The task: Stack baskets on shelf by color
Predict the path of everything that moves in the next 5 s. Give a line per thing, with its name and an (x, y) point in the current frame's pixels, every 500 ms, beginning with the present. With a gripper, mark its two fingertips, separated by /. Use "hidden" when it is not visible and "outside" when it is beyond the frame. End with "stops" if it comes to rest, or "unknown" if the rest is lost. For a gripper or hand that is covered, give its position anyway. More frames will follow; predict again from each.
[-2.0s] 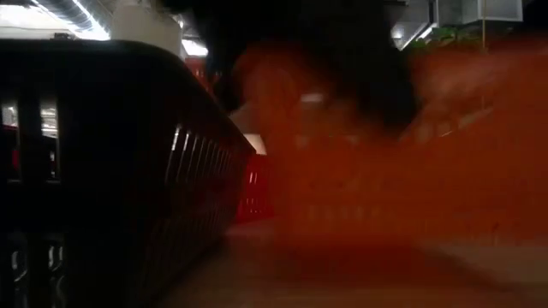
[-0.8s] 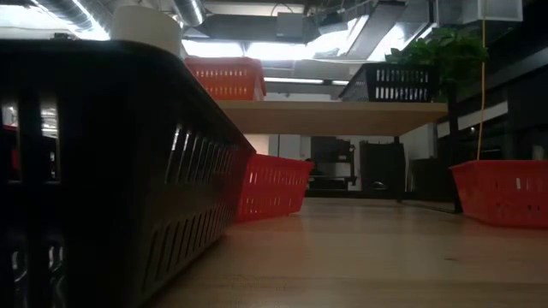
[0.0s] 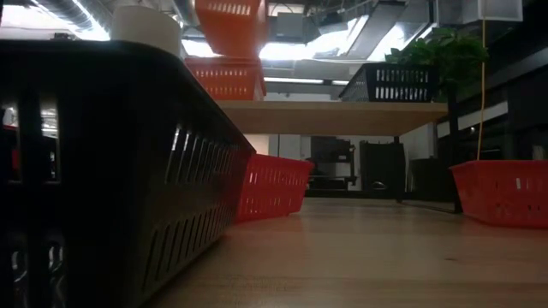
orange plastic basket: (233, 21) (230, 29) (227, 37) (224, 44) (224, 65) (224, 77) stops
left gripper: outside outside outside (216, 36)/(219, 33) (218, 53)/(221, 49) outside outside outside outside outside outside

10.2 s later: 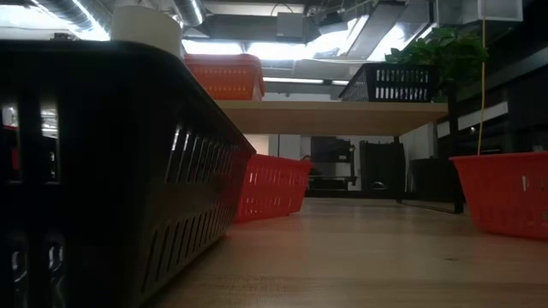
red plastic basket: (519, 195) (536, 193) hidden hidden (307, 36) (307, 57) (309, 78) (308, 83) stops
right gripper: outside outside outside outside (293, 18)/(296, 15) (296, 51)/(299, 48) (300, 74)/(302, 70) (298, 69)/(301, 66) outside outside outside

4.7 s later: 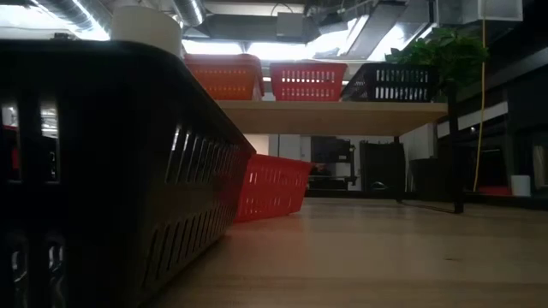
black plastic basket: (103, 175) (110, 178) (246, 184) (313, 187) (313, 187) (313, 187) hidden hidden (420, 22) (401, 37) (394, 59)
right gripper: outside outside outside outside outside (428, 171)/(402, 158) outside outside outside (424, 25)/(421, 23) (416, 50)/(413, 48)

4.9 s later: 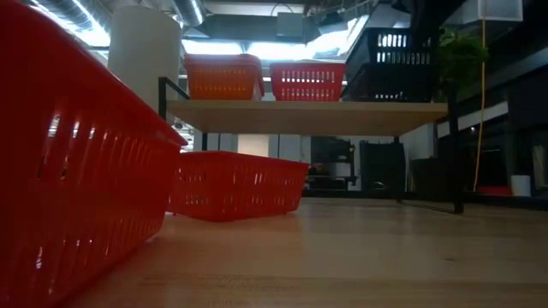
black plastic basket: (394, 57) (393, 65) (393, 69) (393, 71) (394, 75) (394, 79) stops
right gripper: (416, 49)/(413, 47) (416, 55)/(412, 52) (408, 40)/(407, 36) (392, 21)/(397, 17) (387, 42)/(391, 41) (376, 53)/(380, 52) outside (429, 44)/(433, 41) (400, 56)/(405, 55) (396, 42)/(401, 40) outside

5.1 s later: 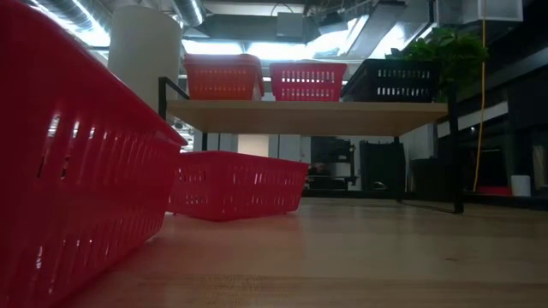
red plastic basket: (236, 186) (236, 186) (255, 186) (273, 187) (280, 187) (280, 187) (280, 187) (278, 187) (279, 187) (280, 186) hidden
left gripper: outside (159, 82)/(166, 77) (192, 84)/(242, 85) (225, 85)/(319, 93) outside outside outside outside outside outside outside
right gripper: outside outside outside outside outside outside (301, 117)/(294, 111) (278, 151)/(267, 143) (288, 172)/(285, 163) (299, 186)/(296, 178) outside

